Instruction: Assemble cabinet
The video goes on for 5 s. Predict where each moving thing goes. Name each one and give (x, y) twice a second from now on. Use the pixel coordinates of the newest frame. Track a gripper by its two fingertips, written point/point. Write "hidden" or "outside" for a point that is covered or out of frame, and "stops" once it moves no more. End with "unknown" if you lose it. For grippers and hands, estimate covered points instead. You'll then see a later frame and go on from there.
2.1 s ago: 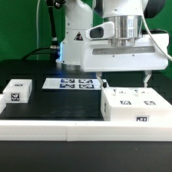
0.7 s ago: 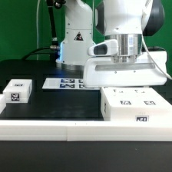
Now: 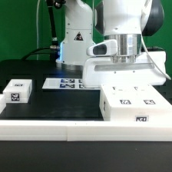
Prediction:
white cabinet body with doors: (135, 106) (135, 104) (135, 96) (135, 95) (135, 93) (134, 91) (133, 87) (134, 86) (138, 85) (135, 90) (138, 95)
gripper: (123, 105)/(124, 105) (124, 102)/(124, 102) (127, 73)/(127, 73) (126, 77)/(126, 77) (128, 68)/(128, 68) (128, 66)/(128, 66) (129, 57)/(129, 57) (129, 58)/(129, 58) (136, 51)/(136, 51) (130, 61)/(130, 61) (133, 56)/(133, 56)

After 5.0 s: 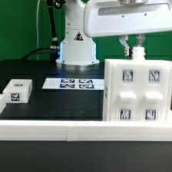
gripper: (133, 56)/(133, 56) (128, 56)/(140, 55) (117, 57)/(151, 55) (109, 56)/(144, 56) (102, 60)/(137, 60) (84, 65)/(117, 65) (58, 66)/(91, 66) (29, 70)/(62, 70) (2, 75)/(34, 76) outside/(31, 84) (1, 89)/(32, 89)

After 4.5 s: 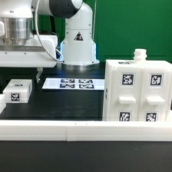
white rectangular cabinet top: (18, 91) (18, 91) (19, 91) (30, 75) (54, 52) (73, 40) (93, 28) (114, 26) (140, 40) (142, 43) (144, 47)
gripper: outside/(31, 84) (1, 89)/(32, 89) (6, 89)/(28, 89) (16, 74)/(38, 74) (50, 45)/(74, 45) (63, 44)/(88, 45) (74, 31)/(101, 31) (114, 26)/(144, 27) (123, 36)/(153, 37) (123, 39)/(153, 40) (126, 46)/(156, 47)

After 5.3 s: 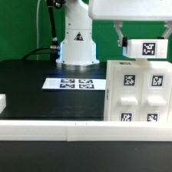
white rectangular cabinet top: (145, 49) (145, 49) (144, 49) (142, 49) (142, 49) stops
gripper: (127, 47)/(157, 47) (127, 46)/(157, 47) (127, 46)/(158, 47) (134, 47)/(159, 48) (142, 47)/(154, 49) (147, 46)/(146, 50) (152, 43)/(151, 48) (153, 35)/(156, 37) (147, 34)/outside (139, 36)/outside (137, 34)/outside

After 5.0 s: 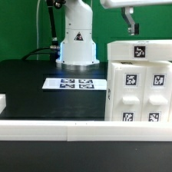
white rectangular cabinet top: (142, 51) (142, 51) (142, 51) (142, 51) (143, 51) (145, 51) (145, 51) (144, 51) (145, 52) (148, 51) (145, 51)
gripper: (137, 34)/outside (145, 38)/(169, 35) (145, 47)/(154, 42) (143, 50)/(152, 46) (139, 50)/(155, 46) (131, 49)/(159, 48) (130, 49)/(161, 49) (132, 48)/(158, 49) (137, 49)/(146, 50) (149, 48)/(143, 49) (155, 46)/(148, 47)

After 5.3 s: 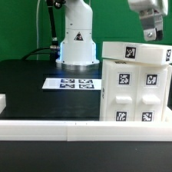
white rectangular cabinet top: (138, 53) (138, 53) (138, 53) (138, 53) (138, 53) (138, 53) (138, 53) (138, 53) (140, 53) (142, 53) (144, 53)
gripper: (158, 40)/(152, 40) (160, 32)/(158, 28) (144, 33)/outside (137, 33)/outside (140, 27)/outside (147, 29)/(166, 31) (143, 36)/(160, 37) (133, 51)/(154, 50) (137, 49)/(152, 49) (133, 49)/(156, 49) (127, 49)/(158, 51)

